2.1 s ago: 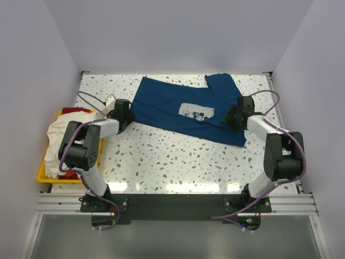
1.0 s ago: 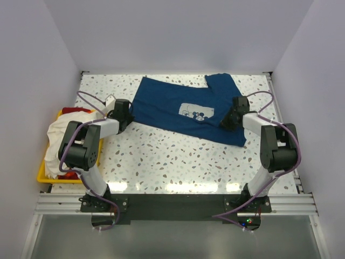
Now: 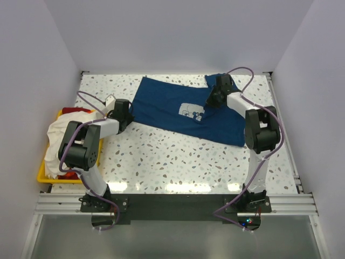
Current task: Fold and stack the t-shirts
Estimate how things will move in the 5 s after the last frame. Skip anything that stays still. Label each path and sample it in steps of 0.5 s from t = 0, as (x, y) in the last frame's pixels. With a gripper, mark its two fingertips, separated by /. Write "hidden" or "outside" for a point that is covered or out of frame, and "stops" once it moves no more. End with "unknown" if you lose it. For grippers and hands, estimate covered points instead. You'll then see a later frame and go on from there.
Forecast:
navy blue t-shirt: (192, 110) (192, 110) (191, 110) (191, 110) (191, 110) (192, 109) (191, 113) (192, 122) (190, 133) stops
robot's left gripper: (129, 118)/(130, 117) (129, 118)/(129, 118) (127, 120)/(127, 120) (123, 122)/(129, 116) (123, 123)/(130, 117) (127, 119)/(127, 119) (123, 129)/(123, 129) (121, 145)/(121, 145) (113, 150)/(120, 143) (127, 110)/(135, 105) (129, 101)/(136, 98)
robot's right gripper: (207, 104)/(207, 104) (209, 105)/(219, 110) (224, 140)/(234, 148) (231, 141)/(239, 149) (233, 141)/(239, 148) (239, 138)/(239, 138) (247, 138)/(247, 138) (253, 145)/(253, 145) (246, 143)/(254, 153) (233, 105)/(241, 112) (226, 84)/(232, 87)

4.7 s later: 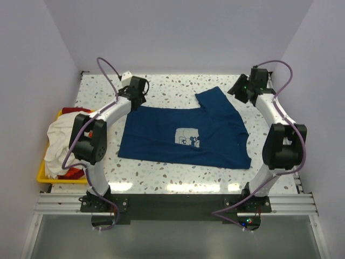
robot's right gripper: (229, 92)/(236, 96) (223, 82)/(229, 84) (213, 88)/(219, 90) (214, 87)/(221, 88) (213, 88)/(220, 88) (217, 88)/(217, 88) (216, 88)/(216, 88) (217, 88)/(217, 88) (217, 89)/(217, 89) (217, 88)/(217, 88) (221, 81)/(221, 81)

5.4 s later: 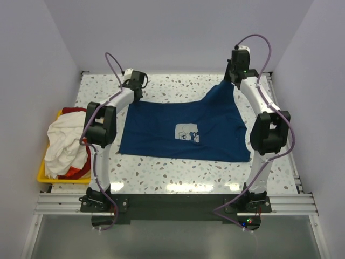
navy blue t-shirt: (188, 128) (186, 130) (184, 134) (184, 138) stops
robot's left gripper: (132, 98)/(132, 98) (129, 99)/(129, 99) (126, 104)/(126, 104) (125, 114)/(125, 114) (125, 121)/(125, 121) (121, 125)/(125, 122) (138, 119)/(142, 117) (145, 122)/(152, 119) stops
robot's right gripper: (229, 77)/(229, 77) (236, 93)/(236, 93) (240, 111)/(240, 111) (240, 123)/(240, 123) (240, 129)/(240, 129) (238, 138)/(239, 139) (229, 134)/(234, 136) (221, 133)/(228, 136) (218, 135)/(222, 136) (217, 132)/(217, 132) (218, 133)/(222, 134)

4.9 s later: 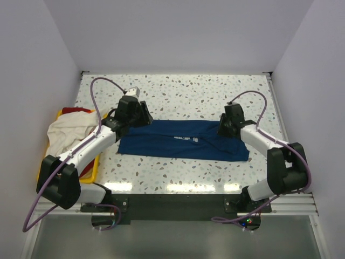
robot's left gripper: (145, 120)/(152, 119) (144, 121)/(152, 120) (144, 121)/(152, 120) (145, 122)/(152, 121) (145, 123)/(152, 122) (145, 123)/(152, 122) (145, 123)/(152, 122) (145, 123)/(152, 122) (145, 123)/(152, 122) (146, 124)/(153, 123) (153, 119)/(160, 117)
robot's right gripper: (218, 132)/(222, 133) (219, 134)/(223, 135) (219, 134)/(219, 134) (218, 132)/(223, 133) (220, 134)/(221, 134) (218, 132)/(218, 132) (211, 144)/(211, 144) (205, 147)/(205, 147) (205, 144)/(205, 144) (202, 144)/(209, 146) (226, 116)/(233, 120)

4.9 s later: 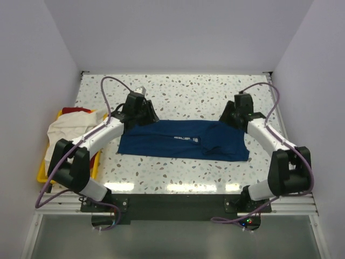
navy blue t-shirt: (184, 139) (184, 139) (184, 139) (184, 139) (184, 139) (184, 139) (184, 139) (185, 138) (188, 128) stops
robot's left gripper: (151, 121)/(158, 119) (157, 118)/(163, 116) (157, 122)/(163, 119) (157, 123)/(163, 121) (158, 122)/(163, 121) (158, 122)/(164, 120) (158, 121)/(164, 119) (158, 113)/(165, 111) (151, 118)/(159, 116) (152, 133)/(159, 131) (153, 140)/(160, 140)
robot's right gripper: (220, 120)/(228, 123) (235, 119)/(242, 123) (235, 116)/(239, 119) (234, 120)/(237, 123) (234, 120)/(235, 120) (241, 118)/(241, 118) (240, 135)/(240, 135) (240, 131)/(241, 131) (233, 104)/(236, 106) (227, 92)/(239, 97) (229, 113)/(235, 116)

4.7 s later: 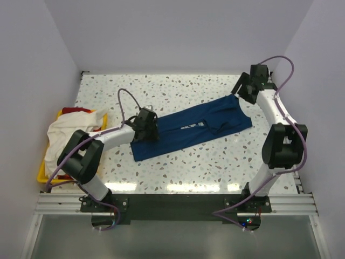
robot's left gripper: (152, 138)/(158, 138) (157, 145)/(164, 145) (175, 159)/(182, 161) (185, 140)/(194, 141) (162, 141)/(171, 140) (155, 146)/(163, 145) (150, 154)/(158, 154) (150, 162)/(157, 162) (151, 162)/(157, 163) (154, 163)/(154, 163) (154, 164)/(154, 164)
robot's right gripper: (234, 93)/(245, 99) (228, 122)/(231, 124) (221, 105)/(224, 106) (195, 94)/(204, 94) (197, 91)/(212, 92) (193, 125)/(202, 125) (185, 152)/(194, 151) (179, 174)/(187, 171) (181, 178)/(188, 176) (186, 177)/(187, 177) (188, 177)/(193, 175)

